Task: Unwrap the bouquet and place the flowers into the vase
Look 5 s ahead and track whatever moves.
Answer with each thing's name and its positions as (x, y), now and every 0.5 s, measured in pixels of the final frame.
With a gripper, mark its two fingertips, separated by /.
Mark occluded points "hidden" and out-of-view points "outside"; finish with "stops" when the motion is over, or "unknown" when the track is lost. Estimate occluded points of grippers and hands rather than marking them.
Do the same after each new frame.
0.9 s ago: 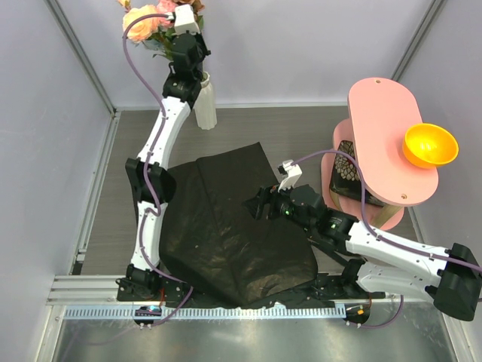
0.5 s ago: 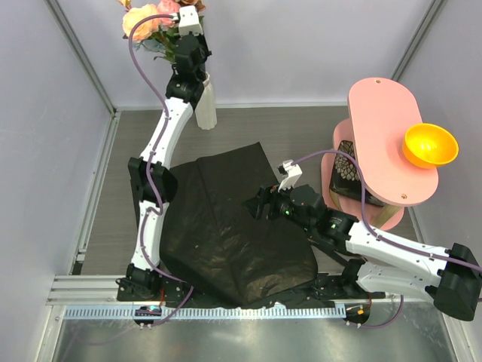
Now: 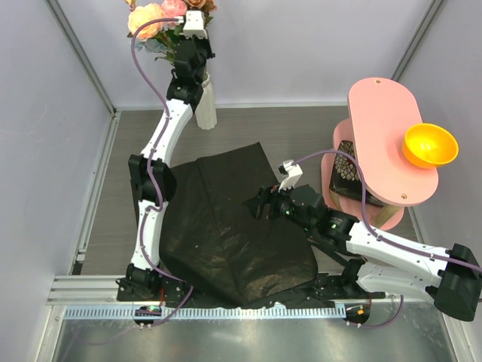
brown rose stem: (201, 18) (209, 21) (209, 25) (275, 44) (279, 71) (278, 81) (276, 82) (276, 76) (276, 69) (270, 61) (241, 48)
robot's left gripper: (205, 32)/(206, 32) (211, 36)/(212, 36) (205, 42)/(213, 46) (204, 52)/(217, 57) (209, 59)/(223, 63) (206, 56)/(219, 59) (184, 89)/(200, 86) (169, 107)/(182, 99) (173, 110)/(185, 101) (182, 107)/(191, 101) (183, 97)/(193, 91)
robot's right gripper: (244, 203)/(262, 197) (244, 203)/(262, 197) (243, 205)/(261, 199) (242, 206)/(260, 200) (233, 171)/(254, 170) (236, 122)/(259, 132) (232, 82)/(249, 96) (230, 74)/(243, 89) (235, 71)/(243, 79) (225, 66)/(227, 66) (208, 71)/(209, 70)

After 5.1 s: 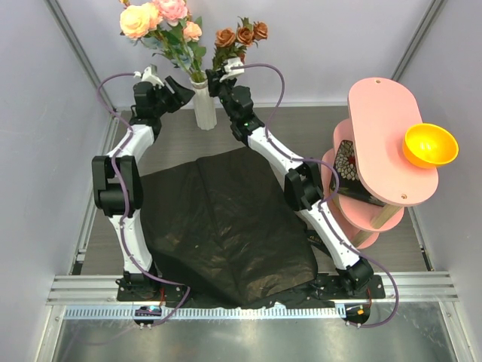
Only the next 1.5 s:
robot's left gripper: (184, 97)/(193, 92) (186, 99)/(195, 94) (184, 101)/(194, 95) (183, 113)/(194, 102)
robot's right gripper: (207, 71)/(208, 71) (202, 83)/(216, 80) (201, 82)/(222, 79) (217, 117)/(241, 114)

